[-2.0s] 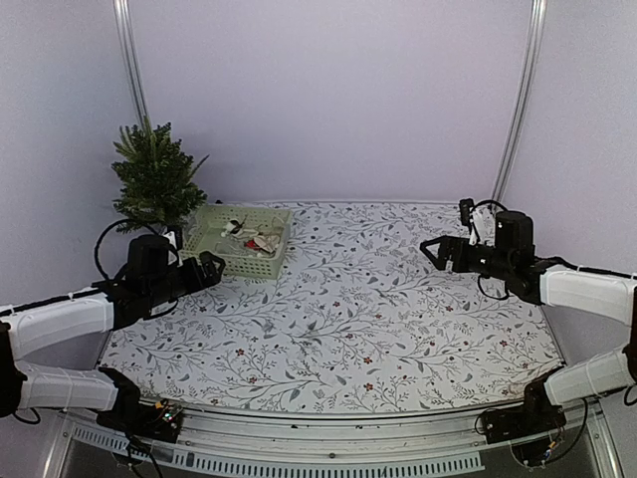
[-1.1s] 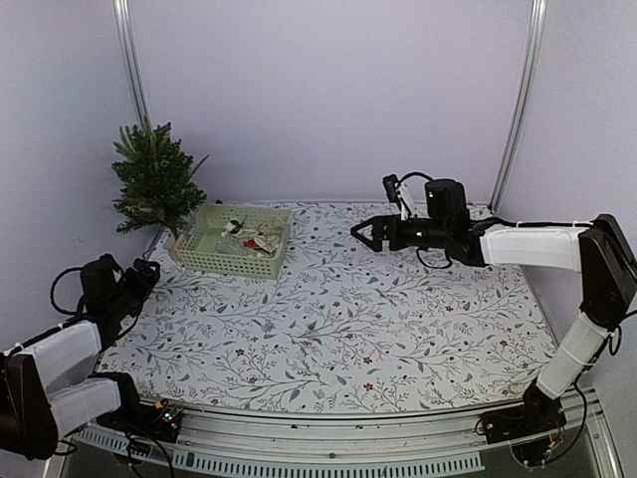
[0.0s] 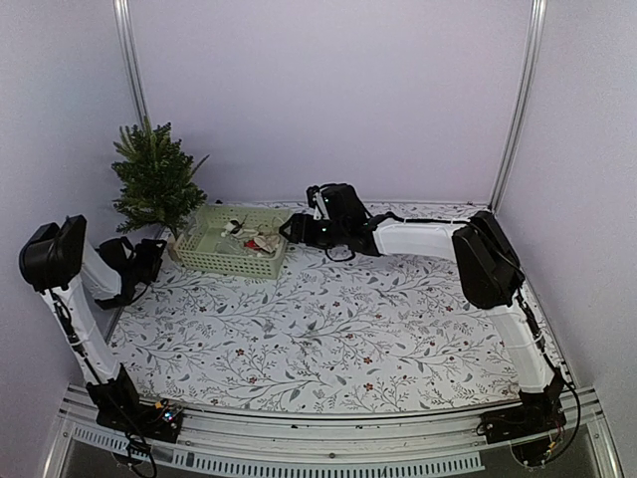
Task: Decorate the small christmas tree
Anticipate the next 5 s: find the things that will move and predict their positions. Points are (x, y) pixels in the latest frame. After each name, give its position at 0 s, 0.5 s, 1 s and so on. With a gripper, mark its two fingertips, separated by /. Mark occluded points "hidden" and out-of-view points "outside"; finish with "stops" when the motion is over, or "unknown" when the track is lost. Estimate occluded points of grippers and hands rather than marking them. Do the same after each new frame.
small christmas tree: (157, 182) (157, 182) (157, 181) (169, 179) (195, 177) (241, 181) (295, 191) (322, 197) (328, 199) stops
light green plastic basket: (235, 241) (235, 241) (233, 240) (253, 239) (296, 237) (365, 236) (413, 240) (465, 248) (480, 251) stops
white ball string lights with clear battery box: (246, 241) (246, 241) (242, 240) (261, 239) (304, 238) (371, 235) (420, 240) (473, 248) (483, 252) stops
robot's left gripper: (160, 258)/(164, 241) (160, 240)/(164, 225) (166, 240)/(171, 225) (177, 240)/(183, 227) (204, 241)/(211, 229) (245, 245)/(253, 235) (294, 257)/(303, 249) (319, 263)/(328, 255) (327, 264)/(336, 255) (321, 264)/(333, 251) (305, 267)/(319, 253)
robot's right gripper: (281, 230)/(300, 236) (277, 235)/(292, 241) (281, 235)/(284, 238) (297, 234)/(299, 235) (351, 235)/(353, 237) (418, 235)/(420, 237) (466, 244)/(468, 246) (513, 261)/(514, 264) (522, 270)/(523, 273) (525, 255)/(531, 283) (529, 222)/(544, 240)

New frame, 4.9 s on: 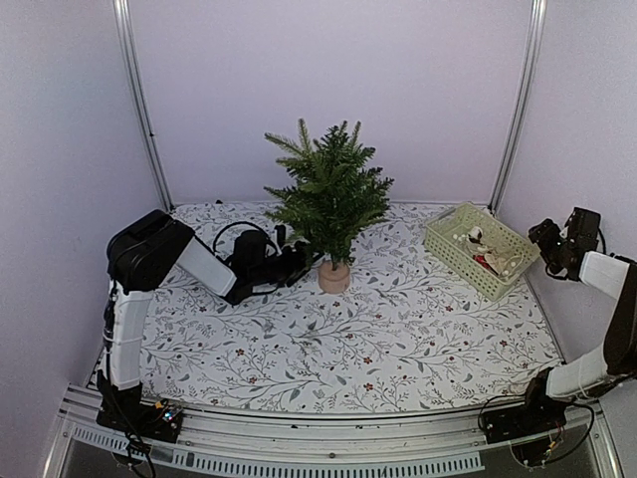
white ball string lights with clear battery box: (484, 252) (484, 252) (484, 252) (484, 252) (485, 250) (490, 236) (489, 213) (486, 186) (478, 166) (407, 223) (360, 286)
robot's left gripper: (307, 267)/(321, 252) (299, 270)/(314, 257) (300, 271)/(314, 258) (301, 272)/(314, 259) (300, 273)/(313, 260) (288, 271)/(303, 258) (258, 239)/(279, 227) (233, 208)/(257, 200) (229, 205)/(255, 200) (219, 189)/(245, 187) (204, 213)/(230, 209)
robot's right gripper: (531, 229)/(545, 250) (521, 229)/(539, 241) (515, 238)/(533, 244) (505, 245)/(525, 250) (513, 247)/(514, 247) (525, 182)/(525, 182) (525, 114)/(525, 114) (527, 27)/(527, 27) outside (392, 31)/(392, 31) (266, 226)/(269, 218)

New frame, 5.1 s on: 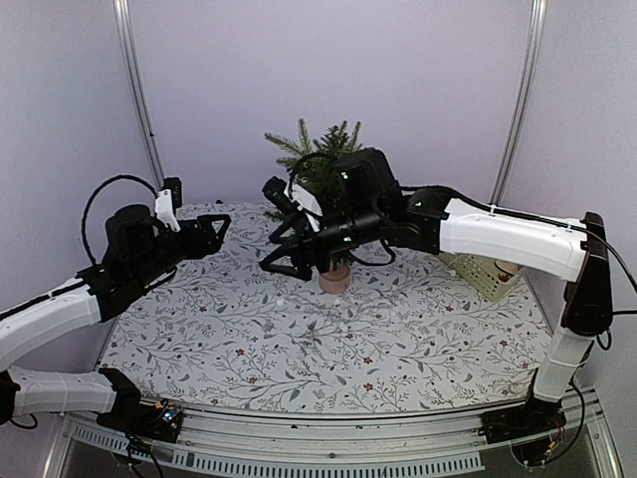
white ball string lights with clear battery box: (353, 304) (358, 309) (368, 309) (368, 309) (368, 309) (367, 310) (366, 310) (366, 310) (366, 310) (379, 301) (386, 283)
robot's left gripper: (203, 222)/(228, 218) (243, 242)/(266, 251) (359, 297)/(371, 311) (362, 314)/(370, 325) (349, 332)/(353, 337) (317, 345)/(317, 345) (312, 343)/(312, 343) (312, 343)/(312, 343) (308, 342)/(308, 342) (302, 319)/(310, 327) (308, 297)/(323, 320)
robot's right gripper: (262, 266)/(272, 241) (346, 258)/(361, 229) (418, 223)/(433, 219) (414, 244)/(428, 242) (421, 246)/(437, 247) (448, 245)/(464, 249) (452, 246)/(463, 250) (435, 258)/(448, 267) (435, 251)/(435, 251) (448, 195)/(448, 195) (451, 139)/(451, 139)

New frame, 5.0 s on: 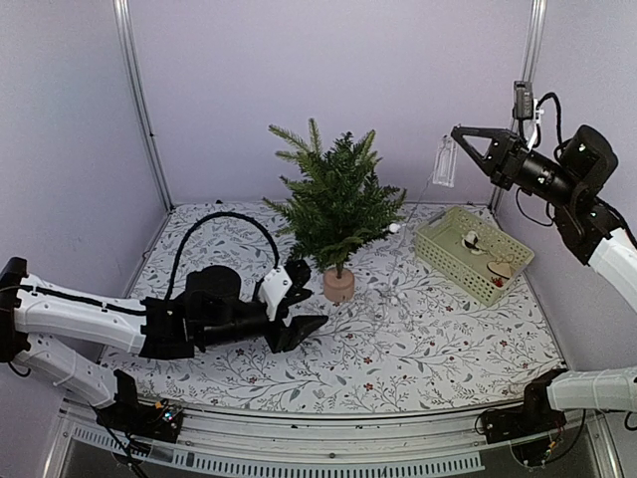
small christmas tree: (336, 206) (336, 206) (336, 206) (336, 206) (336, 206) (339, 209) (345, 216) (346, 218) (335, 211) (328, 206) (327, 203)
white ball string lights with clear battery box: (386, 282) (377, 286) (342, 297) (296, 293) (246, 271) (256, 283) (260, 287) stops
robot's left gripper: (311, 294)/(327, 319) (353, 219)/(381, 253) (351, 202)/(362, 214) (255, 149)/(255, 149) (169, 129)/(169, 129) (197, 187)/(197, 187) (221, 217)/(233, 212) (231, 238)/(250, 242) (243, 237)/(261, 244) (255, 236)/(271, 243) (246, 250)/(264, 263)
robot's right gripper: (454, 132)/(454, 132) (424, 106)/(424, 106) (334, 143)/(334, 143) (288, 184)/(282, 154) (311, 266)/(308, 237) (320, 279)/(328, 263) (327, 305)/(337, 287) (349, 307)/(357, 282) (322, 269)/(333, 248) (328, 268)/(339, 247) (338, 267)/(349, 241)

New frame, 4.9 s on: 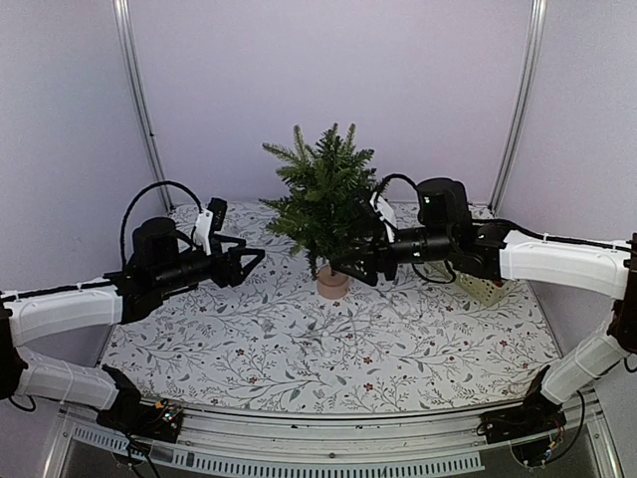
white ball string lights with clear battery box: (263, 290) (263, 290) (263, 290) (263, 291) (265, 297) (267, 299) (268, 300) (268, 300) (266, 294) (261, 284) (247, 279)
robot's left gripper: (246, 243)/(264, 254) (291, 313)/(301, 337) (283, 294)/(299, 313) (278, 303)/(287, 310) (228, 292)/(228, 292) (255, 286)/(267, 294) (247, 293)/(259, 303) (238, 304)/(246, 310) (241, 308)/(241, 308) (227, 224)/(227, 224) (213, 187)/(213, 187)
robot's right gripper: (333, 265)/(344, 242) (376, 261)/(384, 235) (395, 271)/(403, 256) (397, 268)/(405, 254) (400, 269)/(408, 257) (400, 269)/(408, 258) (401, 271)/(408, 258) (401, 269)/(408, 257) (401, 270)/(407, 257) (379, 288)/(386, 270) (343, 305)/(349, 282)

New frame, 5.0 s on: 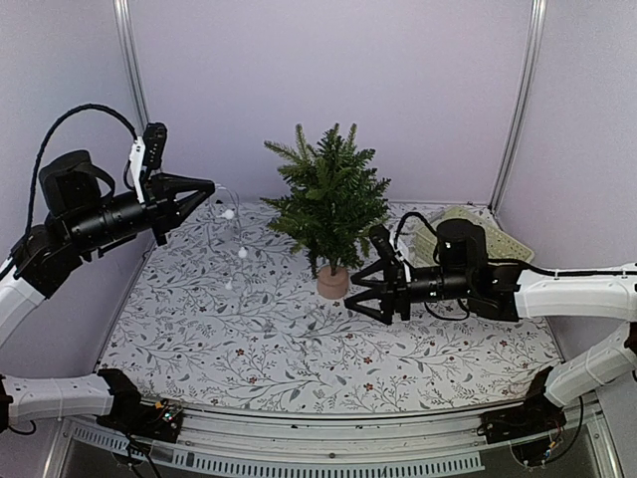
white ball string lights with clear battery box: (248, 279) (239, 282) (240, 282) (239, 282) (240, 282) (244, 287) (249, 298) (250, 300) (252, 300) (248, 297) (251, 286)
robot's left gripper: (213, 187)/(213, 187) (205, 170)/(205, 170) (207, 171)/(207, 171) (206, 172)/(206, 172) (206, 170)/(206, 170) (205, 173)/(205, 173) (223, 212)/(223, 212) (223, 213)/(223, 213) (224, 215)/(224, 215) (218, 207)/(218, 207) (165, 205)/(165, 205)
robot's right gripper: (346, 305)/(352, 282) (286, 304)/(290, 283) (270, 316)/(276, 299) (269, 331)/(275, 314) (264, 360)/(266, 338) (279, 358)/(285, 339) (297, 361)/(305, 346) (294, 388)/(302, 373) (291, 391)/(300, 379) (301, 387)/(301, 387) (321, 300)/(322, 300)

